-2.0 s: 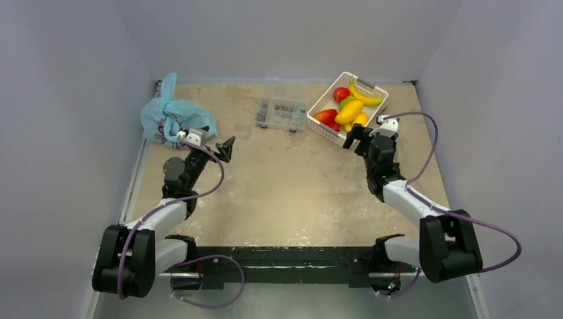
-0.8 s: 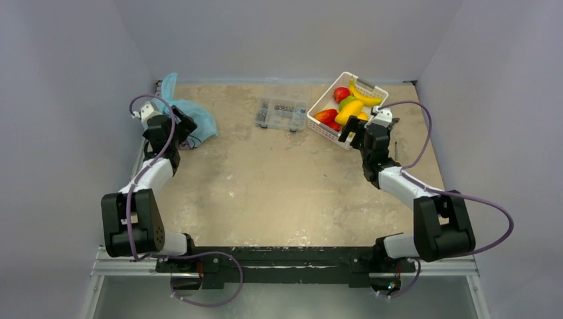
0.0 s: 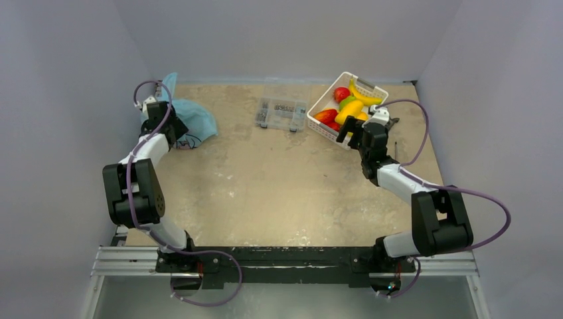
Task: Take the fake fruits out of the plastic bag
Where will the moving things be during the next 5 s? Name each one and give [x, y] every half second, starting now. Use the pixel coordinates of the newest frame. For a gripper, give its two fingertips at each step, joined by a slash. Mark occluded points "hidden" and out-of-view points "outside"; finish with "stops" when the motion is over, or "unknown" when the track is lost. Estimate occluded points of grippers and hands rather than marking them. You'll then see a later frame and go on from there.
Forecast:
light blue plastic bag: [180, 122] [186, 124] [222, 155] [264, 191] [263, 197] [261, 199] [264, 200] [266, 203] [267, 201] [271, 202] [271, 204]
robot's left gripper: [170, 137]/[181, 130] [186, 134]/[186, 134] [228, 170]/[229, 170] [270, 213]/[270, 213] [248, 200]/[266, 202] [230, 188]/[248, 190] [247, 200]/[251, 201] [253, 202]/[253, 202] [242, 201]/[243, 201] [234, 191]/[249, 195] [254, 180]/[265, 183]
robot's right gripper: [341, 129]/[365, 134] [342, 126]/[367, 132] [332, 131]/[356, 137] [308, 151]/[332, 151] [296, 182]/[317, 177] [275, 196]/[293, 190] [268, 188]/[287, 182] [261, 195]/[276, 190] [283, 183]/[284, 184] stops

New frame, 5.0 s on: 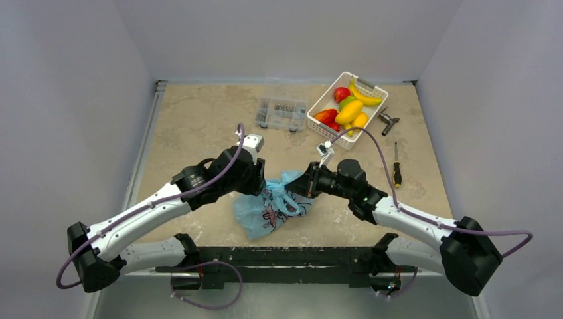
robot's left gripper: [254, 180]/[264, 184] [253, 190]/[254, 190] [245, 196]/[245, 197] [248, 197]/[249, 197] [248, 197]/[248, 197] [246, 196]/[247, 196] [237, 193]/[238, 193] [240, 198]/[241, 198] [242, 199]/[243, 200] [242, 199]/[243, 200] [229, 196]/[230, 196]
robot's right gripper: [286, 186]/[286, 186] [289, 190]/[290, 189] [294, 181]/[296, 181] [284, 186]/[299, 175] [263, 207]/[277, 185] [271, 206]/[280, 193] [296, 180]/[297, 180] [288, 175]/[303, 169] [268, 190]/[286, 164] [273, 180]/[278, 174] [294, 160]/[295, 160]

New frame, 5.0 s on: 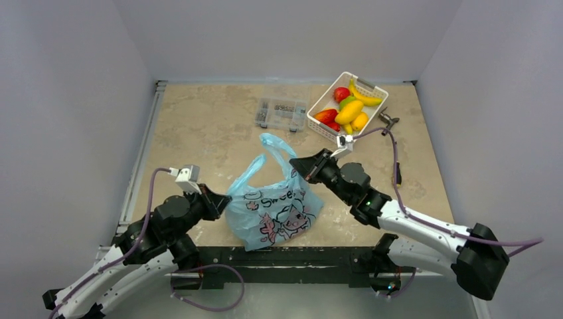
light blue plastic bag: [274, 202] [270, 196] [266, 190] [259, 179] [249, 179] [242, 180] [241, 180] [243, 182] [241, 179] stops
robot's left gripper: [230, 197]/[230, 197] [216, 173]/[240, 178] [238, 169]/[250, 171] [220, 139]/[221, 139] [213, 168]/[214, 168] [225, 203]/[226, 203] [225, 203]/[233, 206] [244, 200]/[254, 213] [246, 197]/[262, 208] [252, 203]/[269, 215] [251, 208]/[252, 209]
robot's right gripper: [291, 160]/[292, 160] [283, 160]/[284, 159] [283, 165]/[284, 165] [266, 124]/[267, 125] [279, 146]/[280, 147] [277, 193]/[296, 186] [264, 169]/[284, 146] [259, 186]/[273, 161] [266, 184]/[282, 161] stops

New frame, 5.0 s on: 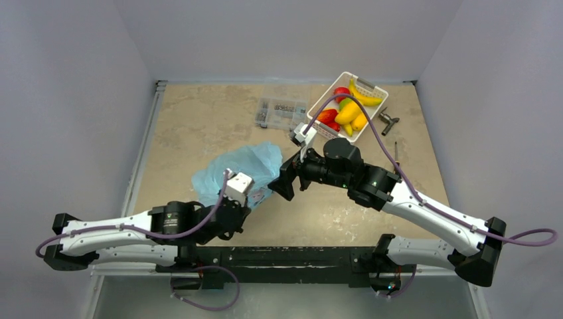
light blue plastic bag: [238, 178] [236, 181] [235, 182] [223, 157] [245, 167] [263, 181] [264, 183] [264, 181] [265, 175] stops
robot's left gripper: [249, 208]/[250, 208] [242, 205]/[243, 206] [228, 197]/[229, 197] [149, 119]/[150, 119] [257, 185]/[258, 186] [279, 213]/[279, 214] [298, 191]/[299, 192] [303, 174]/[303, 174] [272, 180]/[291, 197] [247, 145]/[268, 155] [261, 157]/[278, 163]
robot's right gripper: [268, 185]/[285, 163] [240, 203]/[251, 173] [237, 170]/[238, 168] [225, 53]/[227, 53] [277, 110]/[279, 110] [299, 142]/[328, 139] [323, 155]/[345, 162] [292, 178]/[296, 179] [289, 154]/[290, 154] stops

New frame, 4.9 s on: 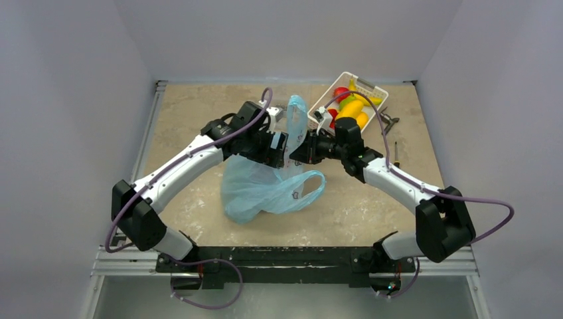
light blue plastic bag: [267, 177] [261, 163] [266, 164] [266, 166] [265, 169] [264, 176] [264, 178] [264, 181] [264, 184] [268, 189] [273, 193]
robot's left gripper: [260, 157]/[282, 165] [230, 144]/[231, 144] [242, 149]/[243, 149] [244, 149]/[245, 149] [244, 149]/[245, 149] [236, 149]/[237, 149] [218, 173]/[243, 174] [227, 185]/[254, 182] [240, 195]/[241, 196] [241, 211]/[242, 211] [240, 222]/[241, 222]
robot's right gripper: [290, 156]/[292, 155] [311, 147]/[313, 147] [311, 142]/[330, 140] [280, 184]/[297, 163] [263, 201]/[264, 198] [274, 225]/[274, 224] [266, 220]/[266, 218] [258, 228]/[258, 227] [259, 230]/[262, 221] [269, 209]/[275, 202] [266, 224]/[270, 221]

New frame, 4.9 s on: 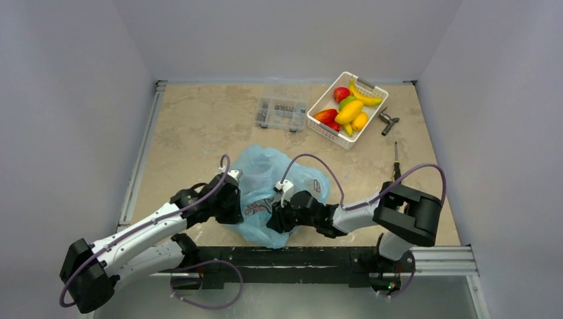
light blue plastic bag: [273, 194] [274, 190] [270, 185] stops
round red fake fruit: hidden hidden [255, 180] [259, 178] [265, 177] hidden hidden hidden hidden [367, 105] [367, 105]
robot's left gripper: [241, 219]/[242, 219] [239, 215]/[240, 215] [246, 201]/[247, 201] [249, 199]/[250, 199] [246, 199]/[247, 199] [244, 203]/[245, 203] [247, 201]/[248, 201] [247, 202]/[248, 202] [249, 206]/[250, 206] [249, 203]/[250, 203] [245, 201]/[246, 201]
robot's right gripper: [266, 224]/[270, 221] [259, 208]/[273, 200] [249, 184]/[271, 174] [251, 184]/[263, 178] [266, 188]/[277, 179] [294, 167]/[309, 160] [337, 110]/[355, 114] [354, 89]/[369, 95] [358, 97]/[372, 102] [349, 99]/[372, 108] [330, 148]/[351, 149]

